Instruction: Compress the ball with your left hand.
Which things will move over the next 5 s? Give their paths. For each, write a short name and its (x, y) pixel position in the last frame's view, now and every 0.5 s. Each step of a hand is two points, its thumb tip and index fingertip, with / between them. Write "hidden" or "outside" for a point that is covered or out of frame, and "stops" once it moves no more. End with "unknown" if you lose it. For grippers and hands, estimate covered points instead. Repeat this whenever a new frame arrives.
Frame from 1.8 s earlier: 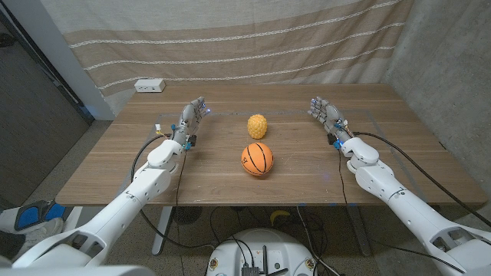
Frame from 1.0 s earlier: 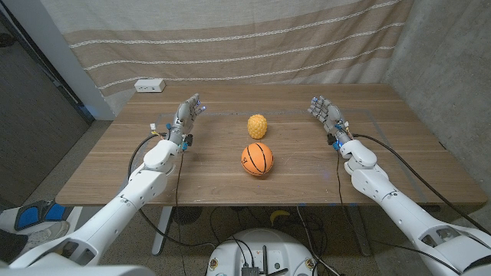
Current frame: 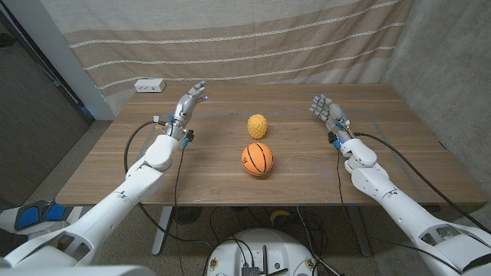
left robot hand: (207, 97)/(204, 81) (213, 87)/(213, 76) (222, 87)/(222, 73) (232, 90)/(235, 74) (239, 94)/(244, 77) (245, 98)/(253, 80) (251, 104)/(261, 85) (255, 109)/(267, 92) (257, 117)/(269, 97) (259, 125)/(271, 102) (261, 133)/(272, 107)
right robot hand: (315, 98)/(321, 96) (315, 98)/(320, 96) (314, 97)/(319, 96) (314, 97)/(318, 96) (314, 98)/(318, 96) (315, 99)/(318, 97) (315, 100)/(319, 98) (316, 101)/(320, 99) (317, 103)/(321, 101) (319, 105)/(322, 103) (321, 107)/(324, 106)

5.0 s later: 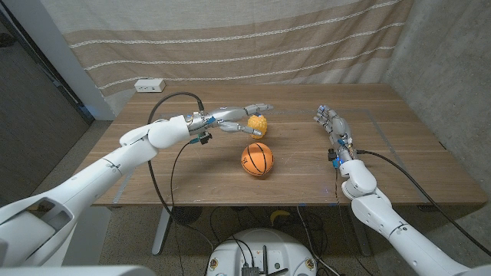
small orange basketball: (257, 159) (257, 159) (257, 159) (257, 159) (257, 159) (257, 159) (257, 160) (255, 162) (252, 163) stops
left robot hand: (261, 133)/(272, 107) (262, 143)/(276, 116) (262, 151)/(277, 123) (260, 158)/(276, 130) (260, 163)/(276, 136) (260, 169)/(278, 142) (254, 172)/(277, 150) (252, 173)/(273, 153) (247, 176)/(269, 156) (242, 178)/(266, 158) (242, 175)/(266, 156)
right robot hand: (321, 107)/(324, 106) (322, 112)/(325, 110) (323, 115)/(326, 112) (324, 116)/(327, 113) (325, 117)/(328, 115) (328, 119)/(330, 117) stops

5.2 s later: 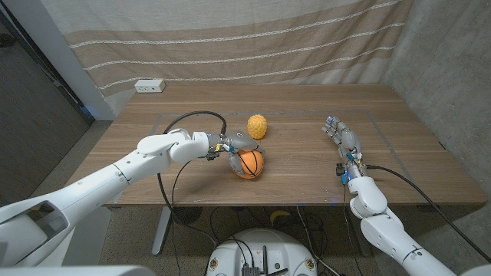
small orange basketball: (248, 163) (250, 156) (252, 142) (251, 133) (249, 125) (247, 117) (240, 113) (233, 110) (227, 109) (220, 110) (215, 112)
left robot hand: (242, 174)/(265, 156) (245, 169)/(266, 147) (251, 156)/(269, 131) (251, 147)/(264, 121) (251, 137)/(260, 111) (252, 127)/(255, 100) (248, 122)/(245, 96) (245, 116)/(235, 91) (238, 113)/(223, 91) (231, 112)/(213, 94) (225, 112)/(205, 98)
right robot hand: (329, 120)/(332, 117) (329, 119)/(332, 117) (329, 118)/(332, 116) (328, 117)/(331, 114) (327, 116)/(330, 113) (325, 114)/(328, 111) (325, 113)/(328, 110) stops

